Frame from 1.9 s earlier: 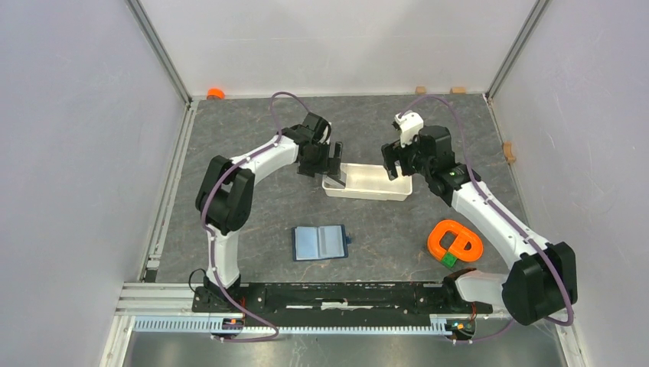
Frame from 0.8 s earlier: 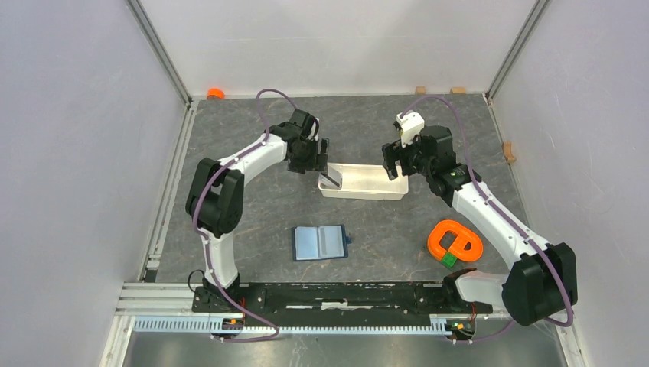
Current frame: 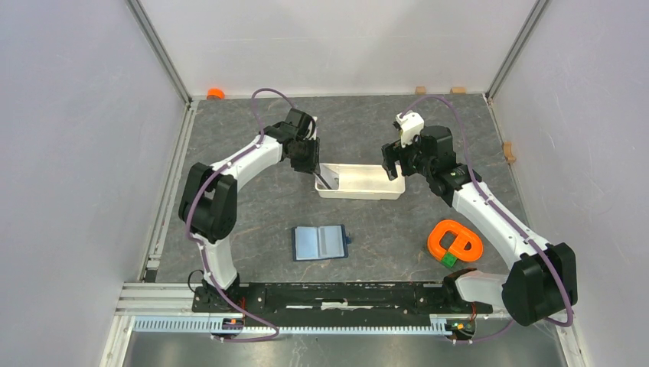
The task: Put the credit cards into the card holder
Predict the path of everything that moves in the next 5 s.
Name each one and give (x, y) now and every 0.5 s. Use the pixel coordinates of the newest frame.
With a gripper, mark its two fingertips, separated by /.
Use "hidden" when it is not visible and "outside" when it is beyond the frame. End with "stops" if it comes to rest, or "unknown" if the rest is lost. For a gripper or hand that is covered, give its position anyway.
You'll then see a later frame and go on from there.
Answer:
silver card with black stripe: (329, 177) (329, 176) (328, 171) (339, 205) (339, 213) (338, 233) (331, 244) (331, 247) (332, 245) stops
robot's left gripper: (313, 172)/(318, 172) (319, 171)/(319, 171) (322, 166)/(322, 166) (329, 198)/(329, 198) (329, 201)/(331, 204) (290, 224)/(306, 223) (288, 242)/(303, 238) (295, 241)/(304, 239) (305, 240)/(305, 240) (310, 243)/(310, 243) (310, 243)/(310, 243)
robot's right gripper: (384, 163)/(408, 152) (384, 163)/(408, 152) (376, 163)/(397, 148) (346, 196)/(349, 181) (341, 209)/(341, 209) (341, 233)/(341, 233) (332, 243)/(332, 243) (331, 245)/(331, 245) (330, 243)/(330, 243) (336, 244)/(336, 244) (334, 240)/(334, 240)

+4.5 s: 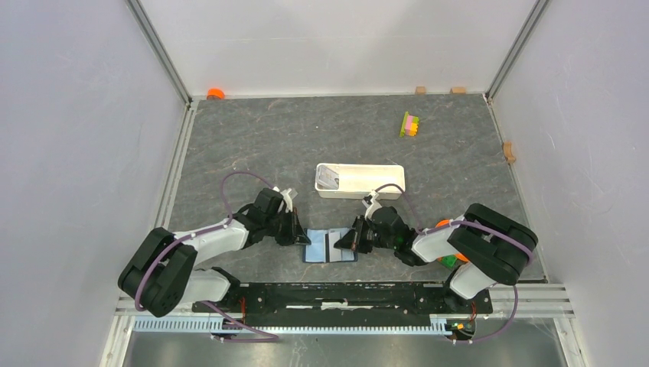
blue card holder: (331, 245) (331, 245) (331, 246) (332, 247) (334, 247) (338, 246) (348, 245) stops
robot's left gripper: (310, 243)/(310, 243) (310, 243)/(310, 243) (309, 244)/(311, 244) (309, 246)/(309, 246) (310, 247)/(310, 247) (299, 246)/(308, 244) (300, 245)/(310, 244) (316, 248)/(323, 247) stops
robot's right gripper: (336, 244)/(336, 244) (334, 240)/(334, 240) (330, 242)/(331, 242) (337, 246)/(337, 246) (329, 247)/(330, 247) (323, 244)/(334, 243) (334, 244)/(351, 237) (336, 247)/(353, 237) (333, 250)/(346, 243) (334, 247)/(348, 240) (356, 243)/(369, 239)

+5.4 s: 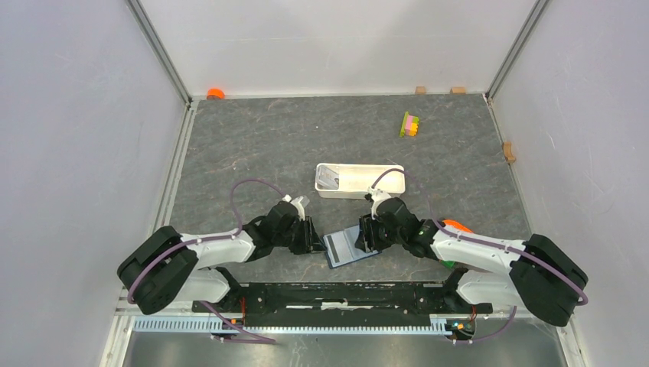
robot's right gripper: (356, 245)/(367, 241) (350, 242)/(360, 239) (349, 241)/(359, 239) (342, 245)/(351, 243) (344, 250)/(351, 248) (340, 249)/(347, 246) (345, 249)/(351, 246) (357, 238)/(368, 234) (360, 243)/(371, 239) (354, 245)/(363, 243) (352, 246)/(360, 245)

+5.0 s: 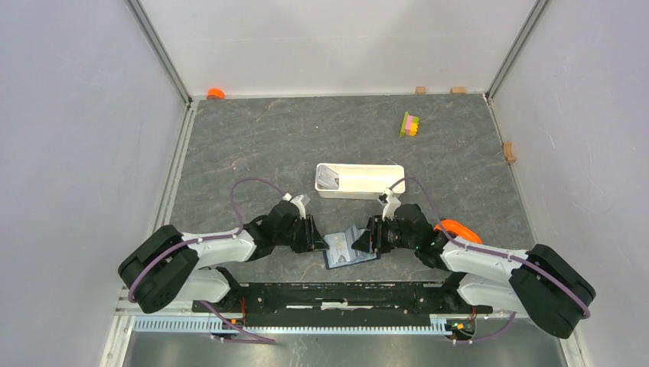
robot's left gripper: (323, 247)/(328, 247) (323, 248)/(327, 247) (311, 245)/(319, 244) (290, 201)/(314, 199) (296, 179)/(318, 177) (313, 173)/(334, 174) (309, 178)/(328, 179) (304, 177)/(323, 178) (303, 173)/(323, 173) (300, 171)/(318, 171) (304, 168)/(312, 168)
robot's right gripper: (352, 246)/(360, 245) (340, 248)/(348, 245) (338, 244)/(347, 240) (340, 195)/(357, 184) (345, 179)/(367, 169) (366, 190)/(388, 181) (368, 193)/(390, 185) (368, 196)/(389, 187) stops

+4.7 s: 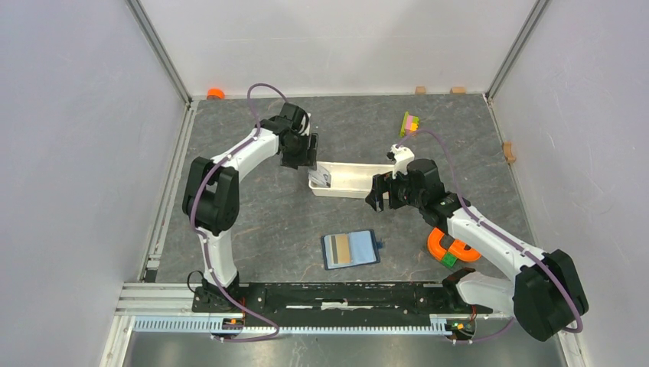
robot's left gripper: (298, 167)/(315, 168) (307, 168)/(311, 168) (305, 167)/(307, 167) (306, 168)/(306, 168) (306, 170)/(306, 170) (303, 165)/(303, 165) (296, 176)/(315, 174) (295, 180)/(312, 178) (292, 178)/(307, 176) (295, 177)/(302, 176) (293, 183)/(307, 181)
robot's right gripper: (367, 198)/(388, 190) (367, 198)/(388, 190) (367, 198)/(388, 190) (367, 198)/(388, 190) (368, 198)/(389, 190) (354, 191)/(371, 179) (349, 181)/(365, 168) (351, 187)/(367, 174) stops

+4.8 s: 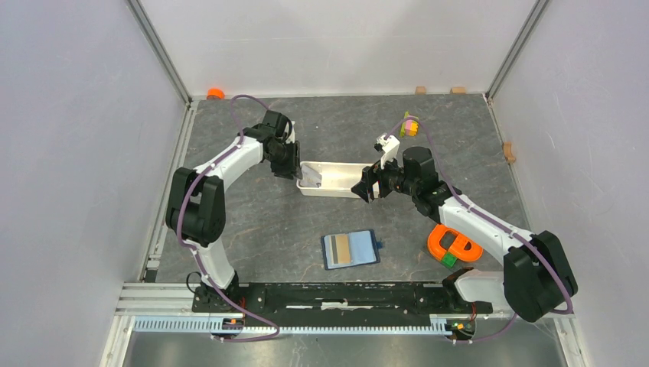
silver printed card: (310, 175) (310, 175) (310, 174) (309, 174) (314, 179) (336, 198) (349, 213) (364, 247) (361, 248) (359, 254) (356, 253)
robot's left gripper: (294, 178)/(301, 177) (295, 184)/(308, 183) (293, 183)/(301, 182) (295, 179)/(296, 179) (296, 174)/(296, 174) (324, 192)/(324, 192) (329, 204)/(334, 209) (312, 239)/(325, 238) (321, 246)/(332, 243) stops
robot's right gripper: (353, 188)/(369, 175) (353, 188)/(369, 175) (354, 189)/(370, 176) (354, 189)/(370, 176) (355, 189)/(371, 175) (344, 191)/(353, 172) (344, 208)/(344, 208) (362, 247)/(362, 247) (357, 245)/(357, 245) (356, 252)/(356, 252) (353, 250)/(353, 250)

